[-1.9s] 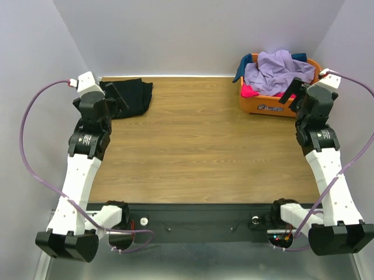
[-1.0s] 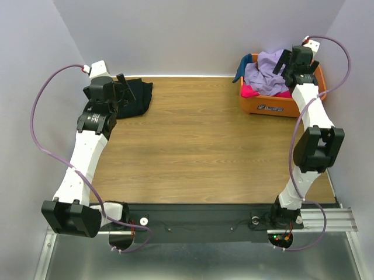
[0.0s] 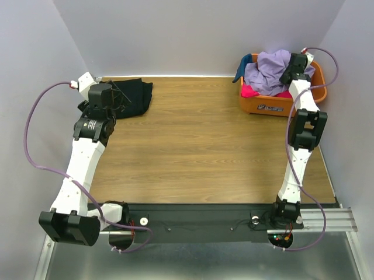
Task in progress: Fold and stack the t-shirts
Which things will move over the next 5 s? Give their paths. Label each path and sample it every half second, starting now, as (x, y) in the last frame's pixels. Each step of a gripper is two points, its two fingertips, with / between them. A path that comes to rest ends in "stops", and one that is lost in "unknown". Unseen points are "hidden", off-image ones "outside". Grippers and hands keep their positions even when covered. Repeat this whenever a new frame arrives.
lavender t-shirt: (278, 73) (277, 66) (266, 65) (238, 131) (227, 157) (227, 157) (227, 157) (227, 157) (209, 146) (184, 132) (199, 140)
robot's left gripper: (105, 112)/(123, 98) (101, 109)/(121, 96) (107, 101)/(129, 92) (107, 104)/(128, 95) (122, 116)/(143, 111) (154, 133)/(172, 131) (163, 138)/(179, 136) (173, 146)/(186, 145) (185, 143)/(185, 143) (156, 93)/(156, 93) (139, 94)/(139, 94)
robot's right gripper: (287, 78)/(287, 79) (292, 46)/(292, 46) (291, 6)/(291, 6) (243, 94)/(256, 97) (232, 148)/(249, 150) (207, 189)/(223, 183) (217, 194)/(217, 194) (218, 192)/(218, 192) (221, 186)/(221, 186) (230, 133)/(230, 133) (250, 110)/(250, 110)

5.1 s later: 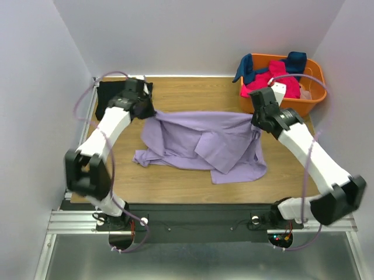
robot's left gripper: (154, 114)/(155, 114) (146, 120)/(149, 119) (144, 129)/(147, 128) (144, 129)/(147, 128) (144, 129)/(147, 128) (144, 129)/(147, 129) (144, 130)/(147, 129) (144, 130)/(147, 129) (145, 130)/(147, 129) (144, 132)/(147, 131) (145, 122)/(148, 122)
robot's right gripper: (258, 118)/(261, 119) (230, 128)/(246, 132) (221, 158)/(231, 160) (224, 168)/(233, 170) (220, 169)/(228, 170) (220, 163)/(228, 163) (220, 164)/(229, 165) (222, 168)/(230, 168) (223, 168)/(229, 168) (227, 166)/(227, 166) (248, 143)/(248, 143)

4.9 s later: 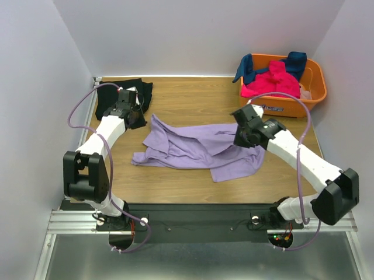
lavender t-shirt: (203, 148) (206, 149) (206, 149) (206, 149) (206, 149) (206, 149) (188, 130) (183, 120) (193, 126) (200, 161) (202, 148)
robot's left gripper: (143, 125)/(145, 124) (147, 128)/(149, 128) (151, 136)/(157, 134) (148, 134)/(155, 132) (149, 131)/(156, 129) (154, 130)/(154, 130) (112, 83)/(112, 83) (93, 83)/(93, 83) (50, 110)/(50, 110) (60, 115)/(60, 115) (108, 91)/(108, 91)
robot's right gripper: (238, 143)/(238, 143) (266, 141)/(266, 141) (265, 142)/(265, 142) (264, 142)/(264, 142) (263, 143)/(263, 143) (262, 142)/(262, 142) (272, 107)/(272, 107) (290, 68)/(290, 68) (349, 63)/(349, 63) outside (284, 68)/(284, 68)

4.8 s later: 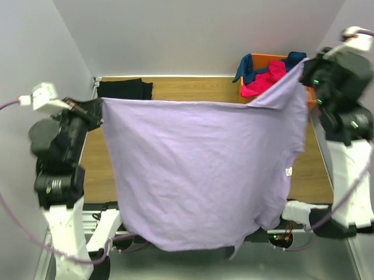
lavender t-shirt: (203, 167) (199, 120) (195, 93) (205, 130) (206, 167) (201, 174) (200, 174) (199, 175) (199, 176) (199, 178) (199, 179)
robot's left gripper: (101, 97)/(101, 97) (110, 83)/(110, 83) (80, 74)/(80, 74) (26, 108)/(26, 108) (114, 101)/(114, 101) (135, 127)/(135, 127) (133, 125)/(133, 125) (124, 127)/(124, 127) (118, 133)/(118, 133) (119, 132)/(119, 132) (120, 138)/(120, 138)
robot's right gripper: (306, 60)/(306, 60) (283, 52)/(283, 52) (322, 31)/(322, 31) outside (300, 55)/(300, 55) (256, 107)/(256, 107) (254, 112)/(254, 112) (261, 115)/(261, 115) (262, 126)/(262, 126) (264, 135)/(264, 135) (265, 140)/(265, 140)

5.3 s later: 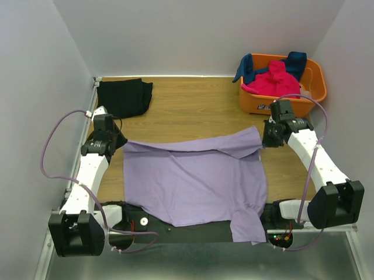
lavender t-shirt: (199, 180) (200, 181) (200, 181) (200, 181) (200, 181) (200, 181) (201, 178) (202, 172) (206, 169) stops
robot's left gripper: (117, 142)/(124, 138) (114, 137)/(129, 123) (130, 139)/(144, 128) (135, 144)/(149, 134) (130, 144)/(145, 133) (132, 150)/(147, 140) (134, 150)/(148, 139) (137, 129)/(151, 120) (131, 108)/(146, 101) (133, 136)/(146, 130) (136, 138)/(148, 134)
robot's right gripper: (263, 145)/(265, 145) (254, 132)/(271, 136) (249, 126)/(262, 130) (250, 126)/(257, 129) (254, 130)/(254, 130) (259, 129)/(259, 129) (264, 126)/(264, 126) (271, 125)/(271, 125) (267, 116)/(280, 123) (262, 133)/(275, 140) (259, 149)/(272, 157)

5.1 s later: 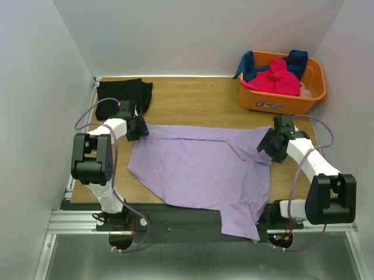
robot's left gripper: (138, 138)/(148, 134) (135, 136)/(144, 132) (138, 135)/(144, 132) (141, 133)/(141, 133) (141, 128)/(141, 128) (142, 129)/(142, 129) (141, 129)/(141, 129) (141, 125)/(141, 125) (139, 122)/(139, 122) (140, 124)/(140, 124) (139, 124)/(142, 123)
robot's right gripper: (259, 151)/(272, 159) (260, 152)/(272, 160) (259, 154)/(272, 163) (260, 158)/(272, 167) (260, 158)/(271, 166) (259, 158)/(266, 164) (262, 159)/(262, 159) (260, 161)/(260, 161) (259, 162)/(259, 162) (258, 165)/(258, 165) (243, 154)/(253, 159)

